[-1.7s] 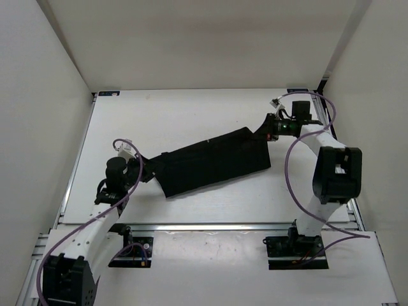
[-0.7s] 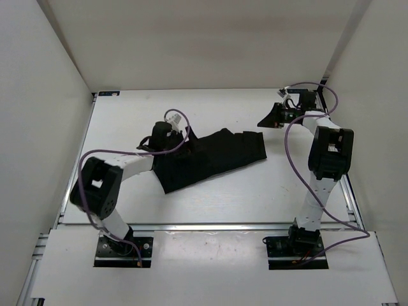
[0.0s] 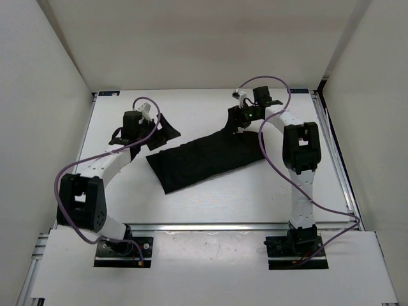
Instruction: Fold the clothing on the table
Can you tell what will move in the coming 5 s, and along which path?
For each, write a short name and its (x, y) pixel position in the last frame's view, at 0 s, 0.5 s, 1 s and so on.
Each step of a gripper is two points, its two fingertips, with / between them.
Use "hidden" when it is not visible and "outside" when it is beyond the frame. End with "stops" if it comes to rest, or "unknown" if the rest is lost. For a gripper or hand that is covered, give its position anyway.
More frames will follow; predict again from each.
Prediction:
black pleated skirt: (207, 159) (207, 159) (207, 159) (207, 159) (207, 159) (209, 158) (212, 156) (214, 155) (214, 154) (215, 154) (218, 152)
robot's left gripper: (167, 142)/(180, 135) (153, 165)/(168, 157) (154, 163)/(166, 156) (154, 162)/(165, 155) (154, 163)/(165, 156) (155, 162)/(164, 156) (156, 164)/(161, 160) (162, 155)/(162, 155) (160, 153)/(160, 153) (158, 158)/(158, 158) (156, 159)/(156, 159)
robot's right gripper: (223, 132)/(232, 127) (227, 133)/(236, 129) (225, 135)/(233, 133) (226, 135)/(231, 133) (223, 134)/(228, 132) (226, 132)/(226, 132) (236, 125)/(236, 125) (235, 125)/(235, 125) (234, 125)/(234, 125) (240, 126)/(240, 126) (245, 128)/(245, 128)

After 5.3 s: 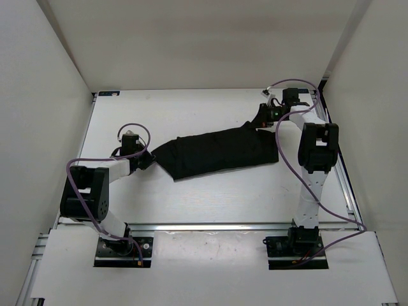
black pleated skirt: (219, 152) (220, 152) (221, 152) (221, 152) (222, 152) (228, 152) (234, 154) (234, 154) (234, 154) (234, 153) (230, 152)
robot's left gripper: (155, 160)/(155, 160) (155, 161)/(155, 161) (145, 148)/(158, 136) (204, 151)/(207, 149) (199, 147)/(202, 145) (198, 150)/(198, 150) (199, 136)/(199, 136) (225, 146)/(225, 146) (240, 145)/(240, 145) stops
robot's right gripper: (248, 127)/(248, 127) (254, 124)/(254, 124) (254, 124)/(254, 124) (229, 136)/(229, 136) (210, 151)/(210, 151) (224, 152)/(224, 152) (240, 135)/(245, 146) (268, 164)/(273, 180) (286, 167)/(289, 185) (281, 157)/(285, 174) (272, 153)/(277, 167)

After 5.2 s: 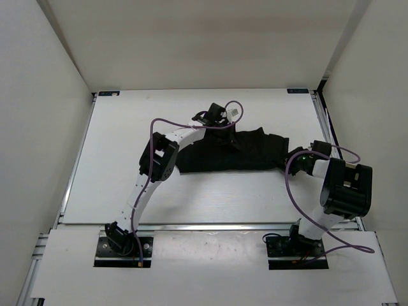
black pleated skirt: (228, 152) (228, 153) (227, 152) (217, 151) (208, 152) (204, 155) (201, 157) (201, 158) stops
robot's left gripper: (240, 149)/(240, 149) (236, 150)/(236, 150) (203, 145)/(203, 145) (175, 165)/(175, 165) (183, 166)/(183, 166) (185, 167)/(185, 167) (185, 170)/(185, 170) (181, 175)/(181, 175) (178, 145)/(178, 145) (212, 164)/(212, 164) (203, 178)/(203, 178)
robot's right gripper: (273, 160)/(275, 163) (277, 157)/(277, 157) (276, 140)/(276, 140) (244, 129)/(244, 129) (218, 138)/(218, 138) (201, 146)/(201, 146) (195, 158)/(195, 158) (188, 191)/(191, 173) (221, 134)/(221, 134) (213, 152)/(213, 152) (213, 162)/(213, 162)

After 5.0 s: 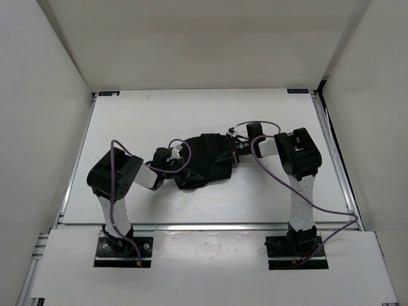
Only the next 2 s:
robot's left gripper: (203, 178)/(203, 178) (193, 144)/(193, 144) (157, 155)/(157, 155) (138, 167)/(151, 156) (142, 167)/(163, 164)
robot's right gripper: (213, 162)/(213, 162) (211, 147)/(211, 147) (206, 148)/(206, 148) (213, 114)/(216, 126) (246, 131)/(254, 136)

